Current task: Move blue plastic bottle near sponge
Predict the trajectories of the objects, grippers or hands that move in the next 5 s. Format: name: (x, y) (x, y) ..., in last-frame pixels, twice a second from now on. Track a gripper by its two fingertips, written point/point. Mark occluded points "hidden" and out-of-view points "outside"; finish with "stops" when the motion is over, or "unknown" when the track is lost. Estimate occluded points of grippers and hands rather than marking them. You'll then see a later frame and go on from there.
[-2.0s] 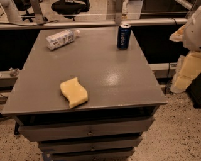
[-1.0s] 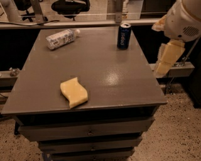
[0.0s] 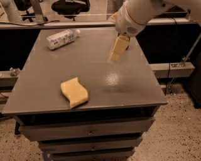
robot gripper with yellow fingers: (112, 62)/(109, 19) (95, 56)/(96, 14) (91, 55)/(92, 14) (83, 53)/(86, 13) (75, 51)/(78, 16) (68, 50)/(71, 19) (63, 50)/(68, 21) (59, 49)/(63, 25) (58, 46)/(61, 31) (60, 44)/(62, 31) (64, 43)/(65, 31)

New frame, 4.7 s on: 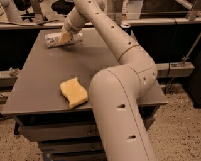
clear plastic bottle with blue label: (62, 39) (66, 38) (72, 42) (78, 47) (85, 53) (88, 60) (91, 66) (92, 71) (91, 71) stops
robot gripper with yellow fingers: (61, 43)/(63, 31) (65, 43)/(67, 30) (71, 46)/(72, 34) (79, 52)/(79, 39) (86, 58)/(85, 44) (89, 65)/(88, 50) (92, 71)/(91, 57) (94, 77)/(93, 60) (95, 80)/(93, 58) (96, 85)/(94, 53) (97, 87)/(95, 48)

